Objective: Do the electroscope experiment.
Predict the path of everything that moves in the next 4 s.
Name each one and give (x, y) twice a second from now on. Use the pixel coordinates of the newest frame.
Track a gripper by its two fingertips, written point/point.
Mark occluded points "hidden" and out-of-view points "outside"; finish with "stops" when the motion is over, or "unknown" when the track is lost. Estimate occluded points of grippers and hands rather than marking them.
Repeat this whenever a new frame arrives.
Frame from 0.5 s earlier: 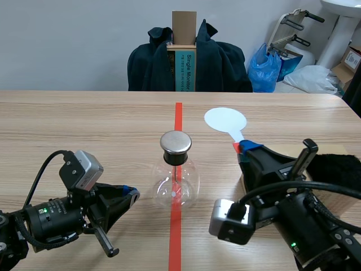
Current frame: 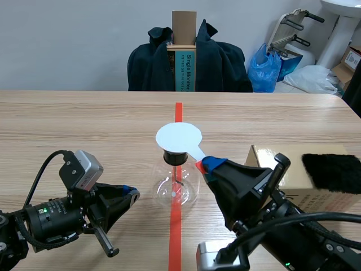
white round paddle with red tape on handle: (186, 145) (216, 155) (247, 165) (275, 171) (292, 160) (300, 165) (296, 176) (293, 179) (293, 179)
robot's left gripper: (136, 193)/(136, 193) (136, 193)/(136, 193) (136, 193)/(136, 193) (136, 193)/(136, 193) (110, 197)/(110, 197) (83, 171)/(119, 224) (86, 171)/(121, 226) stops
robot's right gripper: (206, 165)/(206, 164) (204, 167)/(204, 166) (243, 151)/(244, 150) (295, 204)/(295, 203) (313, 180)/(314, 179) (310, 182)/(310, 181) (294, 212)/(316, 184) (324, 262)/outside (333, 147)/outside

